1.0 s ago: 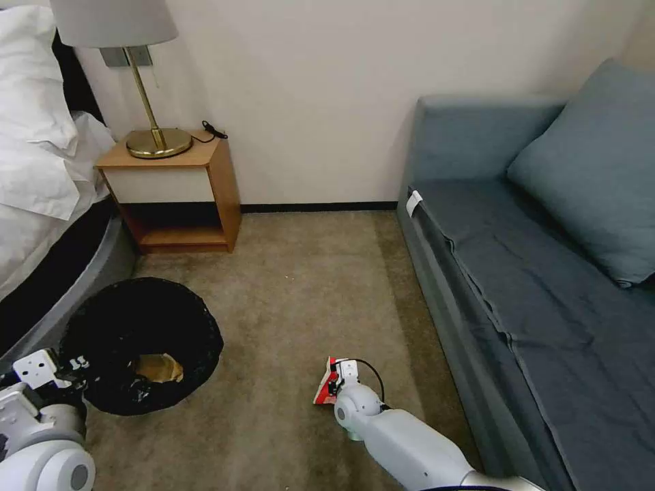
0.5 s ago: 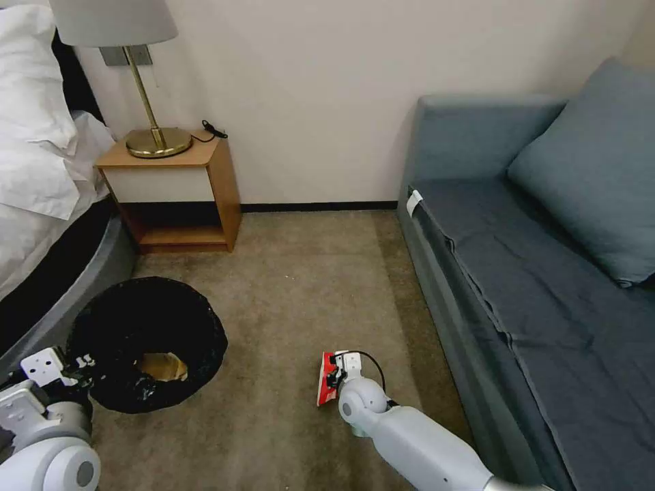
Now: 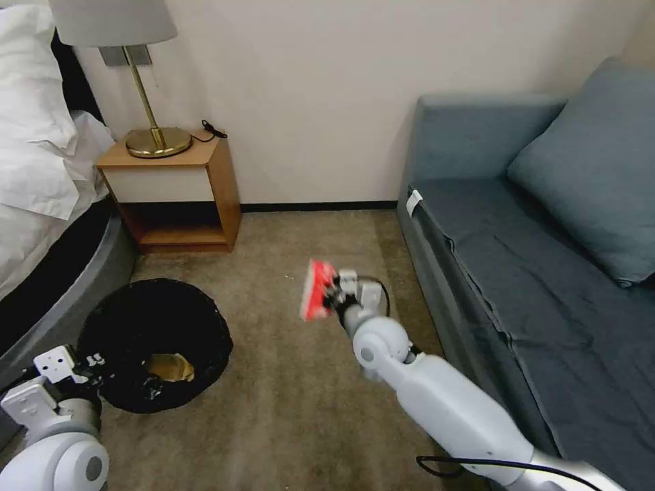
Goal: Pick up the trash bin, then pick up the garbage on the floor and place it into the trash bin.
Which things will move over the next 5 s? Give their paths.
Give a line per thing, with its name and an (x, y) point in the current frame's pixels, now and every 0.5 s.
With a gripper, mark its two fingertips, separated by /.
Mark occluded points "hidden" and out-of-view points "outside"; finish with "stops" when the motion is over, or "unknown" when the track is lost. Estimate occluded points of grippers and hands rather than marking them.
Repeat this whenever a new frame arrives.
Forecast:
trash bin with black liner: (156, 346) (179, 345) (203, 340) (210, 340) (211, 345) (225, 364) (229, 375) (229, 383) stops
red and white snack wrapper: (318, 289) (201, 286) (194, 343) (205, 355) (194, 366) (211, 385) (217, 395) (217, 401) stops
robot's left gripper: (90, 351)/(91, 350) (119, 347)/(120, 346) (148, 340)/(150, 339) (157, 340)/(159, 339) (153, 347)/(155, 346) (169, 366)/(171, 365) (180, 392)/(181, 391) (169, 396)/(174, 392) (144, 371)/(173, 355) (118, 318)/(172, 304) (121, 309)/(178, 300)
robot's right gripper: (332, 292)/(332, 292) (210, 279)/(210, 279) (202, 329)/(202, 329) (216, 329)/(201, 337) (253, 243)/(209, 257) (330, 214)/(284, 229) (335, 219)/(290, 233) (338, 226)/(293, 240) (345, 227)/(301, 240) (447, 199)/(395, 206) (504, 261)/(444, 266)

